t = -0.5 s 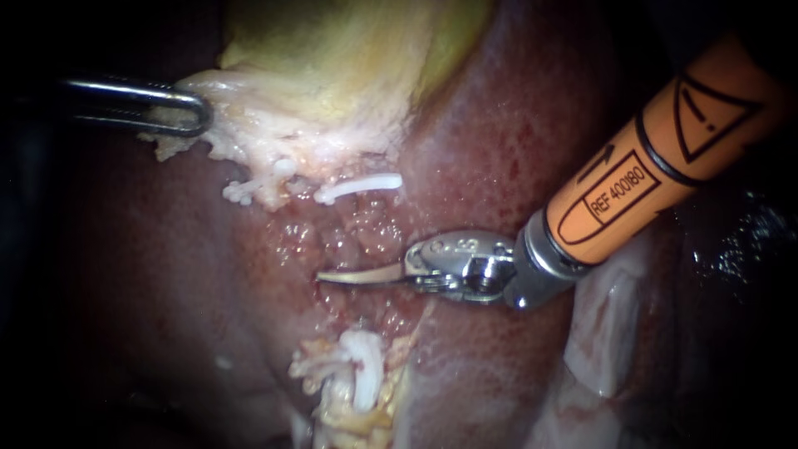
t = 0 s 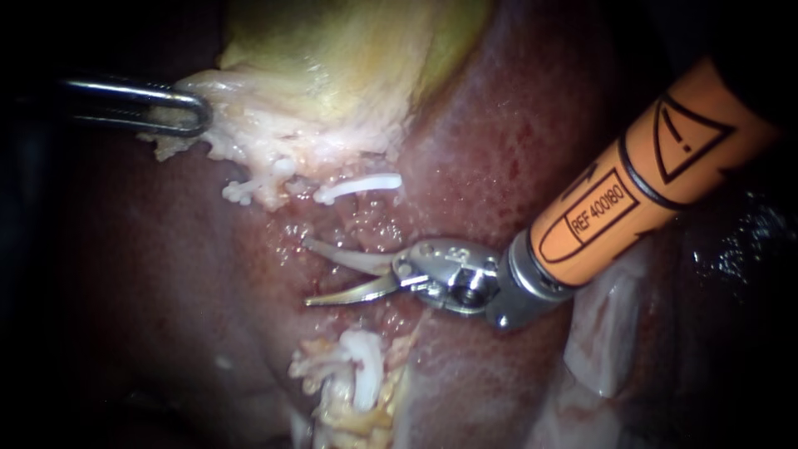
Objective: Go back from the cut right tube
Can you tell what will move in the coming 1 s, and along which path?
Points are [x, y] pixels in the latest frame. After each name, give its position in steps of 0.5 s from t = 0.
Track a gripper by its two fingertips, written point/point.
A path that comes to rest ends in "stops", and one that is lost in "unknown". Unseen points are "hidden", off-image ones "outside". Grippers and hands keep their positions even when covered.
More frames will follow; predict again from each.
right gripper: [303, 242]/[305, 302] [414, 253]/[415, 324] [494, 218]/[494, 288]

